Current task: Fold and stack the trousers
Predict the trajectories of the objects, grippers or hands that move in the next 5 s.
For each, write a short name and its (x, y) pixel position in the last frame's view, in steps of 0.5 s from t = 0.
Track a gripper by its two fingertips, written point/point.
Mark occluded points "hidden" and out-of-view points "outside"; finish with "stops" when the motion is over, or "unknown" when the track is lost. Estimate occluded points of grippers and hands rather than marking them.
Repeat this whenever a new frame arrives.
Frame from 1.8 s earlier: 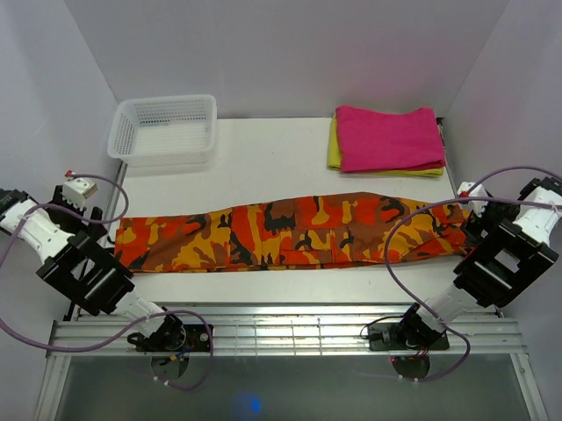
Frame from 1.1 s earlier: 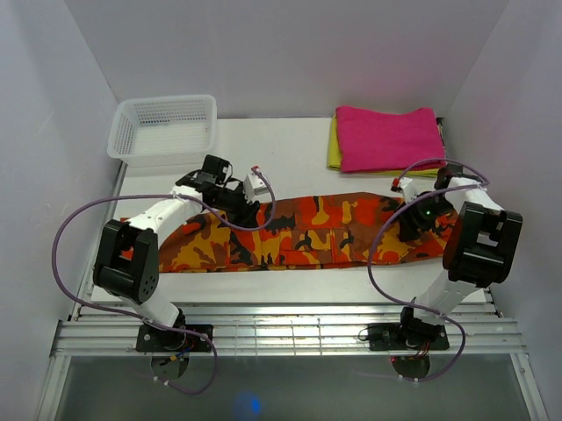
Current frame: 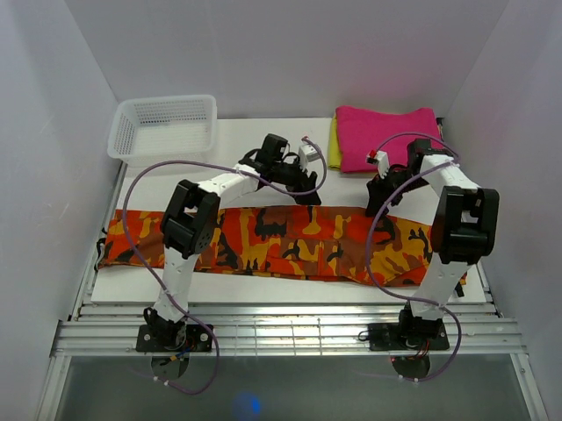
robot's left gripper: (313, 189)/(321, 203) (314, 202)/(322, 212) (313, 186)/(322, 196) (316, 226)/(325, 233) (313, 235)/(322, 242) (309, 236)/(323, 244) (331, 243)/(344, 246) (343, 243)/(354, 241) (357, 237)/(363, 231) (359, 214)/(363, 208) (341, 175)/(346, 173)
robot's right gripper: (365, 214)/(375, 202) (359, 216)/(360, 213) (360, 228)/(360, 228) (360, 254)/(360, 254) (360, 249)/(360, 249) (360, 250)/(360, 250) (359, 251)/(360, 246) (377, 250)/(377, 250) (384, 258)/(384, 258) (380, 266)/(380, 266) (380, 269)/(380, 268)

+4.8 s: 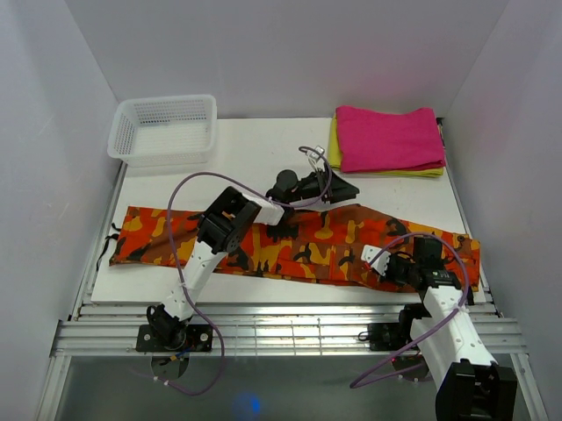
robot's left gripper: (357, 195)/(360, 191) (296, 155)/(306, 153) (129, 159)/(148, 156) (121, 208)/(134, 211) (138, 206)/(144, 214) (147, 213)/(151, 221) (146, 220)/(146, 221) (143, 207)/(143, 207) (147, 205)/(150, 212) (144, 168)/(160, 186) (233, 217)/(246, 236)
robot's right gripper: (379, 268)/(379, 268) (379, 253)/(383, 242) (349, 244)/(353, 234) (355, 261)/(359, 252) (360, 262)/(364, 253) (362, 261)/(365, 252) (362, 261)/(365, 252) (361, 261)/(365, 252) (361, 261)/(364, 253) (348, 255)/(352, 246) (356, 212)/(367, 198)

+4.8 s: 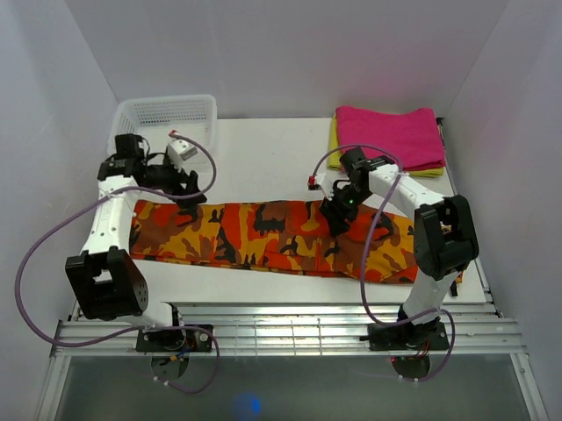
orange camouflage trousers: (293, 239) (289, 237) (285, 234) (284, 232) (284, 230) (284, 229) stops
robot's left gripper: (191, 180)/(206, 198) (233, 222)/(249, 237) (224, 221)/(241, 235) (221, 217)/(238, 230) stops
robot's right gripper: (332, 235)/(336, 223) (408, 226)/(426, 220) (453, 258)/(475, 261) (440, 261)/(453, 264) (447, 251)/(447, 251) (451, 239)/(452, 240) (448, 252)/(459, 255) (445, 254)/(452, 256) (449, 248)/(450, 248) (453, 239)/(453, 240) (451, 246)/(451, 246)

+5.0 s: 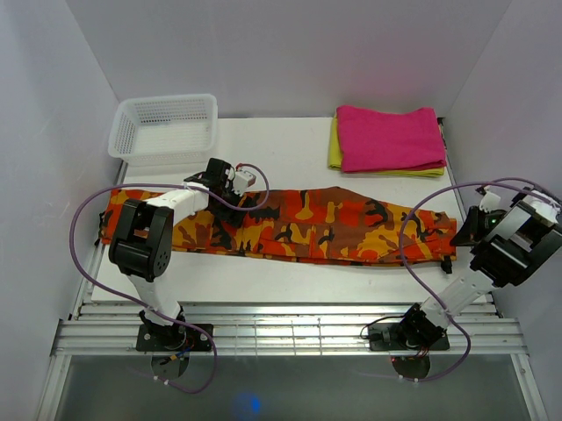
orange camouflage trousers: (284, 225) (284, 226) (284, 227) (284, 228) (297, 225) (304, 225) (305, 225) (302, 227) stops
robot's left gripper: (222, 216)/(239, 228) (222, 215)/(241, 228) (214, 199)/(234, 208) (137, 211)/(160, 206) (110, 235)/(132, 224) (124, 240)/(142, 230) (140, 222)/(152, 217) (137, 224)/(137, 224) (123, 231)/(129, 228) (118, 237)/(137, 228) (133, 224)/(141, 221)
robot's right gripper: (452, 244)/(452, 244) (447, 250)/(450, 251) (431, 224)/(450, 223) (380, 225)/(396, 220) (405, 226)/(424, 220) (413, 230)/(434, 222) (413, 230)/(434, 223) (411, 230)/(432, 223) stops

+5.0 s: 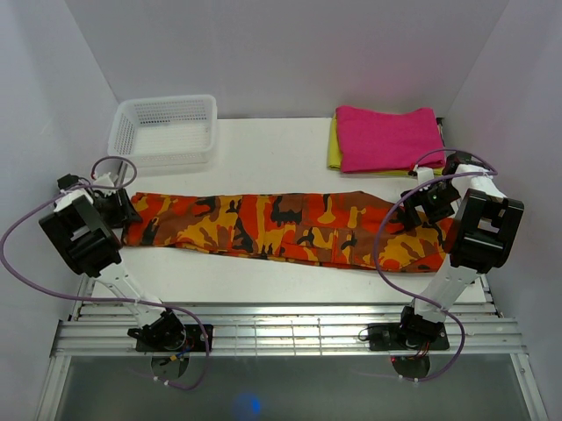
orange camouflage trousers: (299, 229) (299, 229) (293, 227) (309, 230) (324, 230) (331, 230) stops
robot's left gripper: (130, 224)/(142, 220) (128, 219)/(128, 219) (115, 204)/(115, 204) (193, 192)/(193, 192) (265, 207)/(265, 207) (294, 213)/(294, 213) (298, 227)/(313, 227) (275, 193)/(293, 196) (219, 214)/(234, 211) (204, 236)/(218, 229) (220, 234)/(223, 230)
robot's right gripper: (407, 230)/(429, 223) (407, 230)/(429, 224) (404, 231)/(424, 225) (424, 232)/(445, 230) (438, 237)/(460, 236) (442, 239)/(463, 238) (441, 239)/(463, 238) (431, 234)/(451, 233) (354, 216)/(364, 209) (309, 245)/(315, 239) (309, 252)/(316, 246)

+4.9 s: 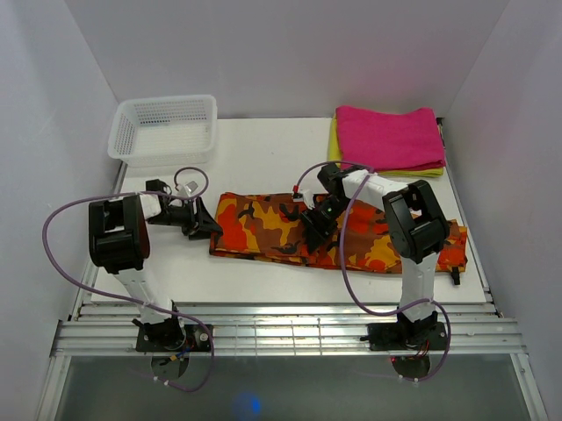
orange camouflage trousers: (334, 232) (326, 231) (261, 216) (267, 215) (279, 215) (293, 214) (302, 216) (306, 217) (310, 216) stops
robot's left gripper: (216, 235)/(223, 229) (211, 230)/(211, 230) (160, 198)/(160, 198) (186, 185)/(186, 185) (238, 183)/(238, 183) (303, 194)/(303, 194) (331, 207)/(331, 207) (349, 209)/(349, 209) (358, 214)/(358, 214) (368, 215)/(368, 215) (365, 217)/(379, 215)
robot's right gripper: (309, 252)/(315, 247) (303, 250)/(310, 245) (320, 209)/(333, 199) (378, 221)/(395, 223) (368, 232)/(373, 234) (368, 233)/(368, 233) (367, 233)/(367, 233) (366, 233)/(367, 233) (365, 234)/(365, 234) (364, 234)/(365, 234) (370, 233)/(376, 235)

